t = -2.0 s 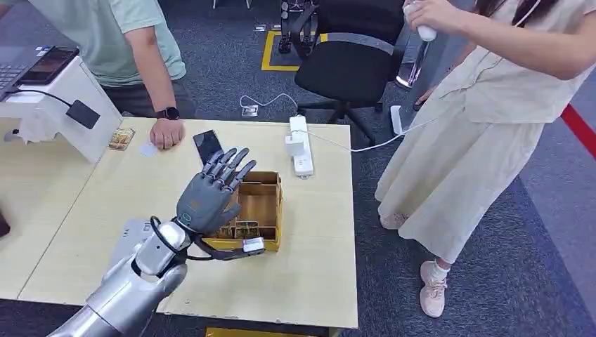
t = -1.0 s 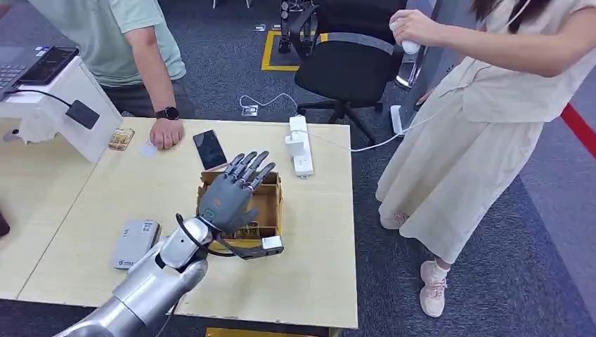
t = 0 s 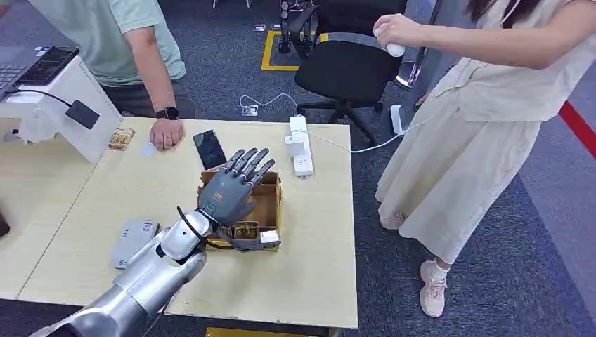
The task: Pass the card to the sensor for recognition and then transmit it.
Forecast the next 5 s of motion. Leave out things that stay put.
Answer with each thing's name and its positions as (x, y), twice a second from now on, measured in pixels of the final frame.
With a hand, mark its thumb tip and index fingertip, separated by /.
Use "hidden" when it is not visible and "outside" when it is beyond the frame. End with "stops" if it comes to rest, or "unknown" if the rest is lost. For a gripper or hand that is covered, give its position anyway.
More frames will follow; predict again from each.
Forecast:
white VR controller: (389, 37) (395, 38) (405, 32) (407, 24) (403, 19) (399, 22) (394, 23) (390, 14) (387, 17) (390, 20) (399, 13)
robot hand: (252, 206)/(274, 161) (243, 206)/(264, 162) (240, 211)/(260, 166) (243, 216)/(260, 169) (248, 215)/(264, 165) (248, 212)/(265, 163) (248, 210)/(265, 160) (249, 206)/(265, 158) (249, 203)/(265, 153) (251, 199)/(268, 152) (256, 204)/(272, 156)
human hand on the right: (383, 18)/(374, 29) (389, 17)/(380, 28) (398, 10)/(390, 21) (401, 3)/(393, 12) (399, 0)/(390, 8) (393, 2)/(385, 11) (389, 3)/(381, 12) (386, 0)/(378, 7) (382, 1)/(373, 9) (385, 2)/(377, 11) (397, 0)/(390, 5)

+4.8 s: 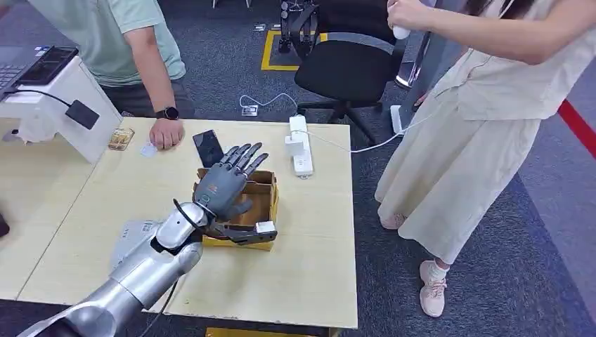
white VR controller: (398, 16) (402, 8) (395, 19) (388, 36) (395, 36) (415, 24) (429, 15) (430, 14) (416, 17) (398, 25) (393, 29)
robot hand: (251, 202)/(268, 155) (262, 207)/(278, 158) (267, 206)/(283, 157) (254, 206)/(273, 160) (237, 208)/(257, 164) (235, 212)/(254, 166) (235, 211)/(253, 167) (244, 202)/(254, 173) (252, 195)/(259, 176) (250, 194)/(266, 164) (246, 195)/(264, 164)
human hand on the left: (152, 140)/(159, 148) (152, 140)/(159, 149) (131, 80)/(144, 100) (123, 51)/(132, 66) (150, 76)/(156, 84) (147, 82)/(153, 90) stops
human hand on the right: (395, 0)/(387, 7) (400, 0)/(393, 4) (392, 5)/(384, 12) (381, 17)/(372, 28) (386, 17)/(376, 29) (405, 6)/(396, 16) (419, 0)/(411, 7) (421, 0)/(414, 5) (408, 1)/(400, 10) (390, 9)/(381, 22) (385, 15)/(376, 28)

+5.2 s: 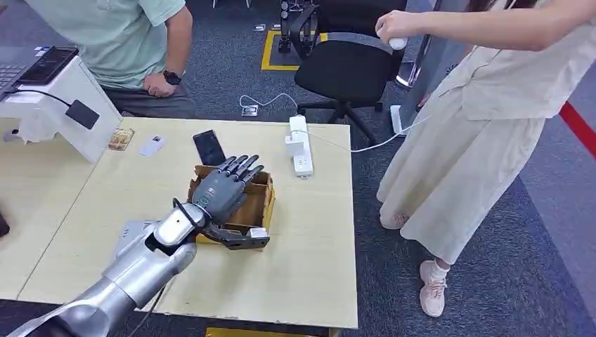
white VR controller: (393, 30) (399, 16) (407, 6) (408, 4) (406, 16) (405, 22) (395, 28) (387, 33) (386, 28) (393, 26) (397, 28)
robot hand: (245, 196)/(263, 167) (245, 197)/(262, 167) (252, 190)/(258, 174) (258, 185)/(263, 174) (261, 195)/(276, 155) (259, 208)/(278, 160) (257, 211)/(277, 165) (254, 213)/(275, 168) (250, 216)/(271, 172) (249, 213)/(269, 168) (248, 207)/(264, 169)
human hand on the right: (386, 15)/(376, 28) (392, 2)/(385, 12) (401, 0)/(395, 4) (402, 0)/(395, 3) (400, 0)/(393, 8) (399, 2)/(391, 12) (390, 9)/(382, 20) (383, 15)/(374, 26) (381, 11)/(372, 22) (388, 7)/(379, 19) (392, 9)/(383, 22)

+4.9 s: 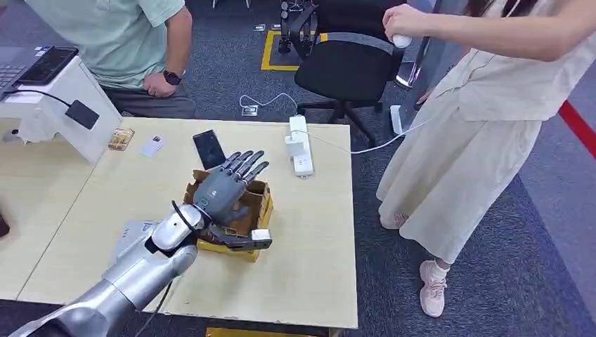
yellow cardboard box with dividers: (227, 215) (224, 220) (222, 228) (222, 231) (221, 231) stops
white VR controller: (398, 27) (396, 31) (396, 26) (397, 23) (402, 23) (415, 19) (431, 15) (457, 17) (476, 28) (488, 34) (495, 38)
robot hand: (249, 209)/(268, 163) (247, 199)/(251, 188) (247, 195)/(251, 185) (246, 195)/(264, 161) (241, 198)/(262, 155) (224, 200)/(244, 158) (190, 200)/(210, 155) (157, 195)/(173, 147) (132, 199)/(144, 148) (124, 210)/(137, 157) (123, 224)/(136, 171)
human hand on the left: (145, 86)/(151, 93) (145, 86)/(151, 93) (145, 86)/(151, 93) (145, 86)/(151, 93) (145, 86)/(151, 93) (145, 86)/(151, 93) (145, 86)/(151, 93) (145, 86)/(151, 93) (145, 86)/(151, 93) (146, 95)/(153, 102) (152, 140)/(166, 145)
human hand on the right: (392, 7)/(384, 20) (390, 13)/(381, 26) (390, 8)/(382, 20) (391, 6)/(382, 19) (395, 6)/(386, 17) (404, 2)/(395, 12) (419, 0)/(409, 7) (442, 0)/(431, 9) (461, 5)/(446, 20) (473, 8)/(457, 25) (481, 11)/(465, 28)

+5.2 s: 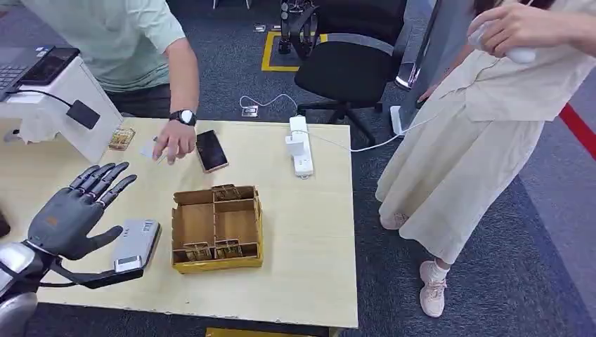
yellow cardboard box with dividers: (217, 229) (223, 220) stops
white VR controller: (498, 39) (506, 31) (512, 33) (513, 38) (512, 39) (507, 34) (513, 31) (516, 34) (513, 37) (508, 40) (500, 35)
robot hand: (122, 229)/(136, 177) (123, 233)/(139, 181) (120, 228)/(134, 176) (120, 231)/(133, 178) (119, 236)/(130, 182) (118, 233)/(128, 180) (121, 217)/(118, 165) (120, 215)/(117, 162) (117, 216)/(117, 163) (116, 218)/(116, 166) (121, 221)/(128, 170)
human hand on the left: (155, 158)/(170, 163) (184, 182)/(194, 189) (223, 174)/(233, 189) (227, 187)/(233, 195) (219, 207)/(228, 217) (217, 230)/(233, 242) (187, 236)/(196, 242) (167, 148)/(174, 160) (153, 83)/(158, 90) (146, 81)/(150, 88) (147, 82)/(151, 89)
human hand on the right: (484, 12)/(468, 30) (490, 7)/(474, 22) (496, 7)/(481, 24) (497, 11)/(481, 28) (496, 12)/(480, 30) (494, 7)/(477, 22) (500, 4)/(484, 20) (503, 7)/(485, 24) (500, 10)/(482, 28) (495, 13)/(477, 32) (486, 10)/(468, 27)

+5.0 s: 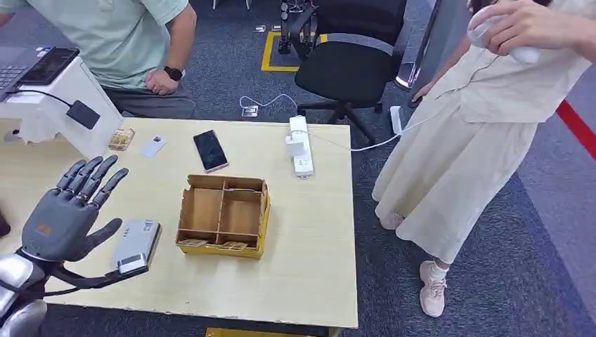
yellow cardboard box with dividers: (223, 216) (223, 216) (223, 216) (223, 216) (223, 216) (223, 216) (223, 216) (223, 216) (217, 224) (207, 236) (207, 236)
white VR controller: (500, 35) (499, 51) (479, 74) (470, 75) (464, 70) (456, 67) (449, 63) (460, 66) (468, 64) stops
robot hand: (121, 221)/(128, 170) (123, 222)/(129, 171) (130, 230)/(141, 181) (150, 253)/(168, 208) (168, 262)/(188, 217) (181, 256)/(201, 210) (194, 250)/(213, 203) (181, 261)/(198, 224) (174, 265)/(184, 243) (178, 262)/(184, 245) (180, 262)/(195, 236)
human hand on the right: (486, 10)/(468, 27) (486, 28)/(469, 44) (468, 54)/(451, 68) (460, 57)/(444, 70) (454, 52)/(439, 65) (446, 49)/(432, 62) (439, 46)/(426, 59) (450, 48)/(437, 62) (457, 46)/(444, 61) (457, 40)/(441, 54) (457, 39)/(437, 52)

